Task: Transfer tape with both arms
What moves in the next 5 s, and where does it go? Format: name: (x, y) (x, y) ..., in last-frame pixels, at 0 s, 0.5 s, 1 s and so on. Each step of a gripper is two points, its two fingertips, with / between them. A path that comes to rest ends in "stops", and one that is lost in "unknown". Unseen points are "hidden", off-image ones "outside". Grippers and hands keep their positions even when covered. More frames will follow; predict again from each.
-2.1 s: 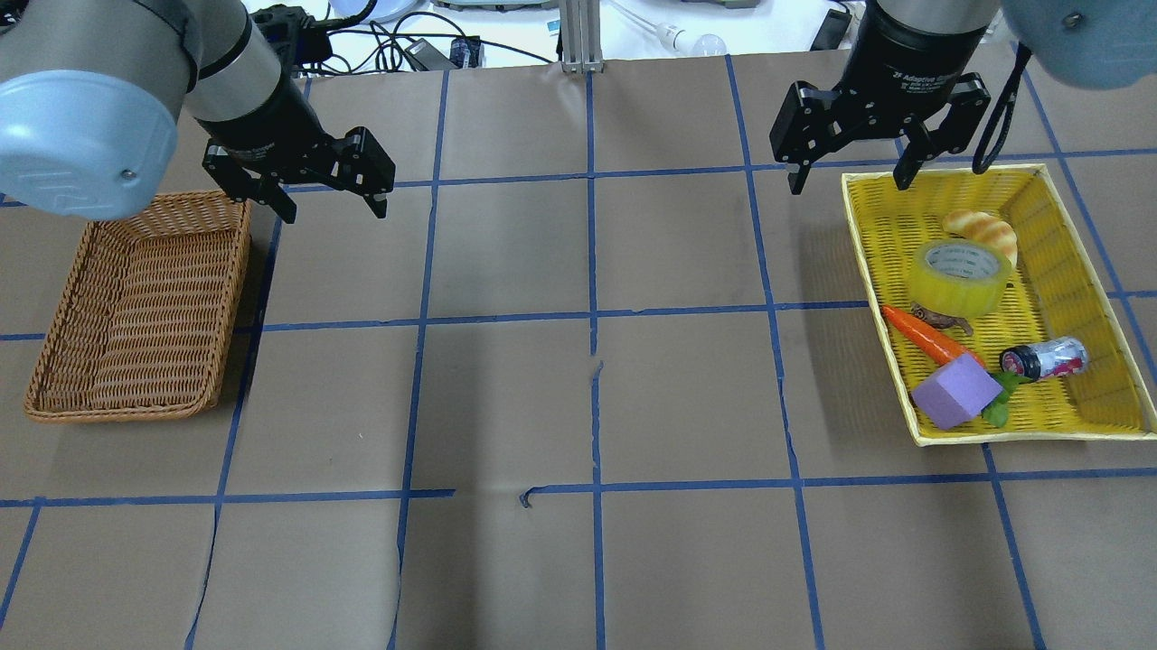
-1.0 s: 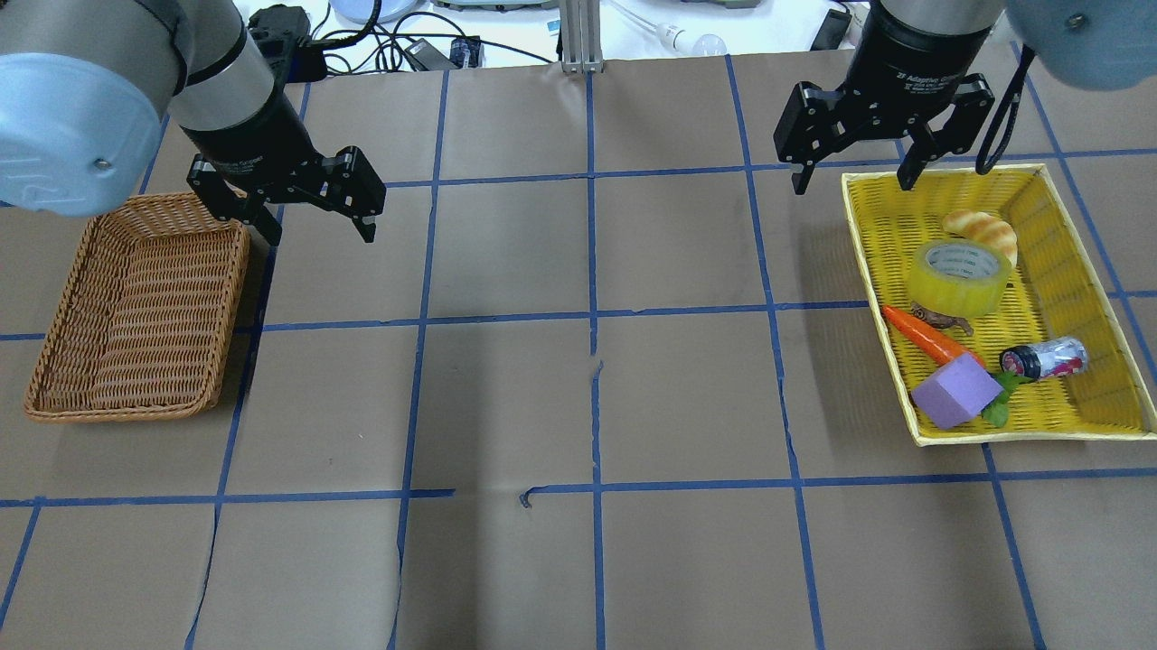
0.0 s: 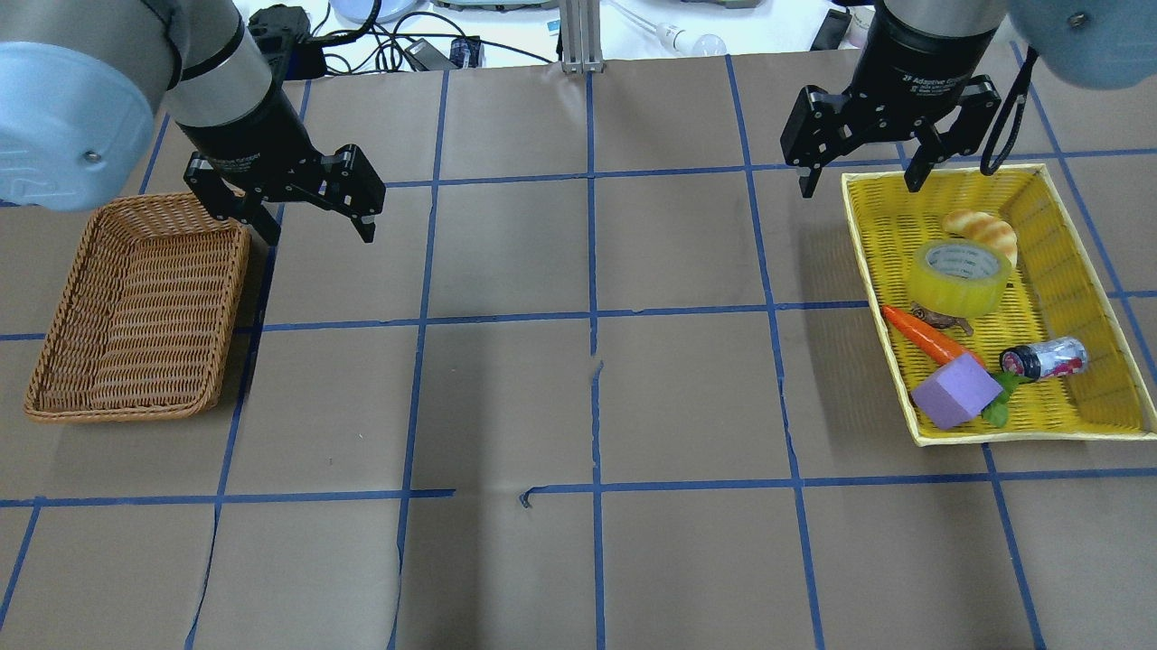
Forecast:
yellow tape roll: (958, 278) (958, 278) (958, 278) (958, 278) (958, 278) (958, 278) (958, 278) (977, 271) (984, 248) (919, 226) (765, 260)
brown toy animal: (942, 316) (942, 316) (942, 316) (942, 316) (942, 316) (942, 316) (942, 316) (956, 315) (971, 313) stops
robot's right gripper: (808, 190)/(905, 185) (805, 187)/(903, 184) (837, 184)/(933, 182) (936, 190)/(1017, 174) (936, 242)/(990, 207) (924, 264)/(968, 227) (918, 289)/(959, 256) (949, 294)/(964, 283) (965, 266)/(977, 258) (876, 227)/(892, 221) (706, 256)/(724, 254)

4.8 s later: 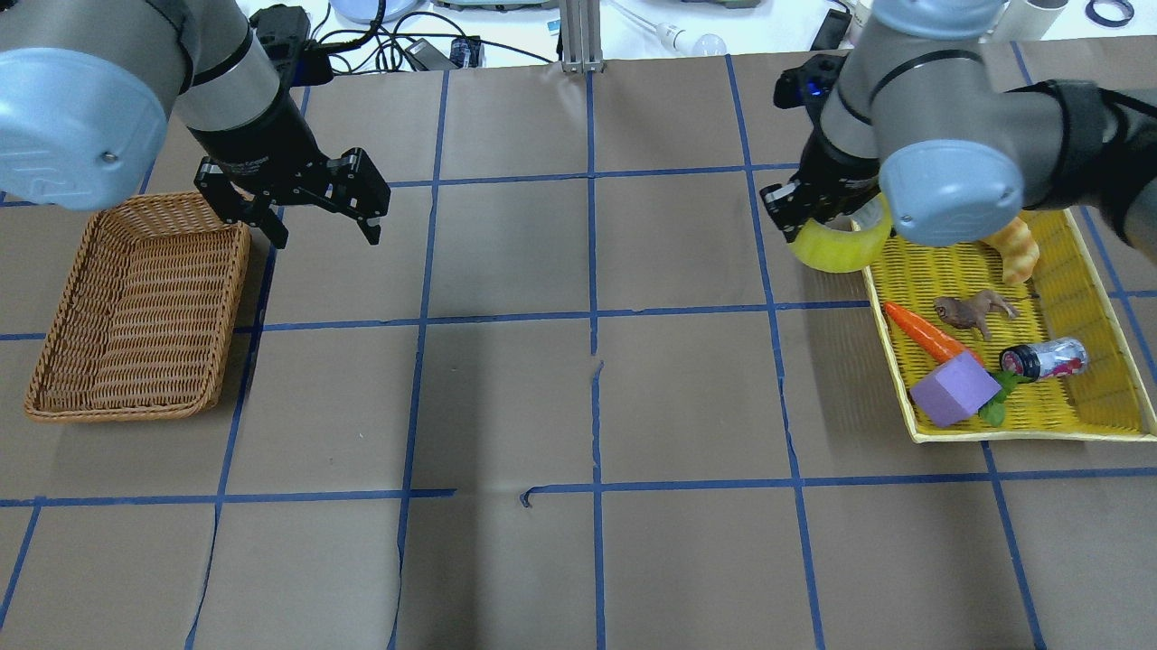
yellow tape roll: (839, 233) (676, 292) (583, 352) (546, 376) (538, 377) (530, 379) (528, 379) (528, 379) (528, 379) (528, 379) (510, 371)
robot's left gripper: (287, 242)/(372, 237) (288, 243)/(373, 238) (289, 242)/(374, 237) (290, 241)/(374, 236) (292, 240)/(376, 235) (333, 257)/(414, 248) (395, 312)/(471, 306) (427, 373)/(496, 370) (441, 383)/(506, 380) (452, 372)/(513, 370) (464, 365)/(494, 366)
robot's right gripper: (785, 235)/(802, 231) (628, 283)/(645, 283) (534, 339)/(551, 340) (498, 369)/(516, 371) (506, 314)/(572, 320) (694, 238)/(770, 240) (802, 221)/(890, 220) (804, 225)/(893, 223) (807, 225)/(896, 223) (809, 213)/(899, 211) (805, 214)/(895, 212)

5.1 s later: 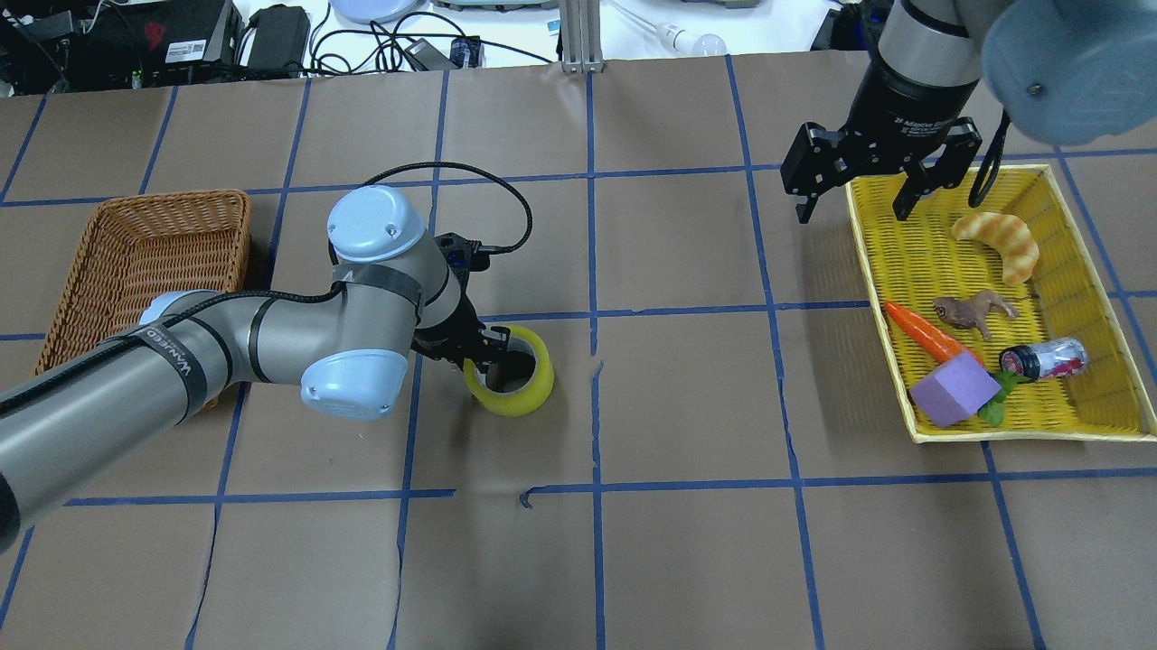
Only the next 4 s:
yellow tape roll: (508, 370) (466, 348) (352, 304) (180, 320) (160, 318) (156, 315) stops
robot's left gripper: (465, 364)/(490, 365) (431, 342)/(446, 344) (311, 296)/(327, 298) (142, 305)/(157, 309) (72, 303)/(87, 307) (101, 296)/(117, 301) (69, 270)/(127, 288) (101, 220)/(171, 238) (215, 228)/(292, 229)
robot's right gripper: (805, 215)/(894, 213) (809, 234)/(899, 231) (797, 200)/(885, 197) (793, 184)/(884, 183) (796, 196)/(887, 195) (796, 191)/(887, 191) (797, 193)/(888, 192) (800, 192)/(891, 192) (802, 200)/(894, 200)

